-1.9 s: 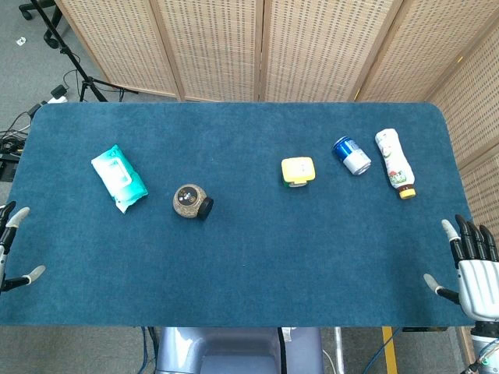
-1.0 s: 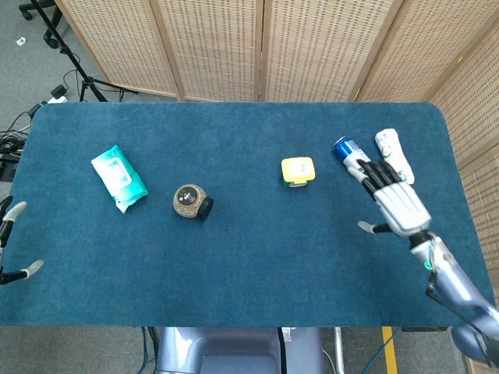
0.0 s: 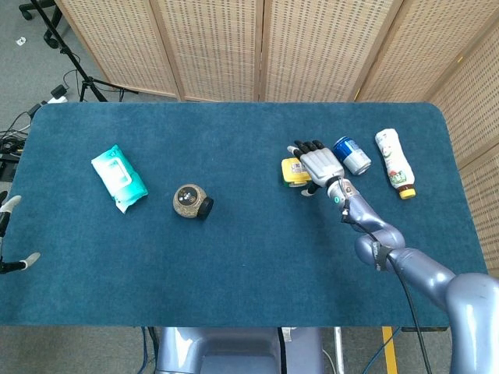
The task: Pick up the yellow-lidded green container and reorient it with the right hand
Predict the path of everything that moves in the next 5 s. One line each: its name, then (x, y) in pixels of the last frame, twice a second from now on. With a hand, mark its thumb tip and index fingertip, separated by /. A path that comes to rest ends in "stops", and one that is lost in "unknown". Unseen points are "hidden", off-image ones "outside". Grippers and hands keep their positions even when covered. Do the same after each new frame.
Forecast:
green container with yellow lid: (298, 171) (298, 171) (295, 171) (332, 193) (360, 215) (360, 236) (351, 243) (349, 244) (349, 244) (350, 246) (331, 242)
left robot hand: (39, 254)/(20, 196) (40, 251)/(21, 194) (41, 251)/(24, 194) (45, 255)/(29, 197) (46, 259)/(31, 201) stops
right robot hand: (302, 192)/(288, 147) (296, 186)/(286, 152) (290, 186)/(284, 154) (330, 210)/(322, 176) (357, 232)/(353, 197) (359, 252)/(356, 218) (350, 260)/(345, 209) (339, 264)/(329, 211) (337, 263)/(327, 223) (336, 262)/(331, 233) (323, 256)/(320, 229)

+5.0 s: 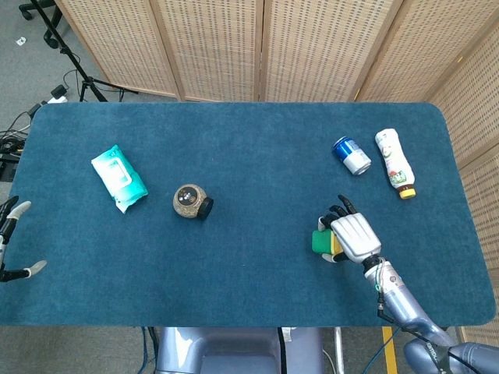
green container with yellow lid: (331, 242) (340, 237) (346, 244) (349, 246) (349, 244) (349, 243) (349, 241) (343, 239) (333, 231) (338, 227) (339, 233)
left robot hand: (46, 262)/(30, 203) (51, 264)/(37, 205) (49, 264)/(35, 204) (47, 264)/(33, 204) (46, 264)/(31, 204) (46, 263)/(31, 203) (46, 263)/(31, 203) (48, 263)/(33, 204) (50, 264)/(37, 204) (53, 265)/(41, 206) (54, 265)/(41, 206)
right robot hand: (323, 256)/(320, 229) (334, 250)/(331, 225) (345, 258)/(335, 216) (349, 263)/(334, 211) (343, 262)/(327, 213) (339, 258)/(327, 218) (340, 254)/(331, 225) (335, 252)/(327, 225) (323, 243)/(323, 217) (326, 237)/(332, 210) (330, 242)/(332, 211)

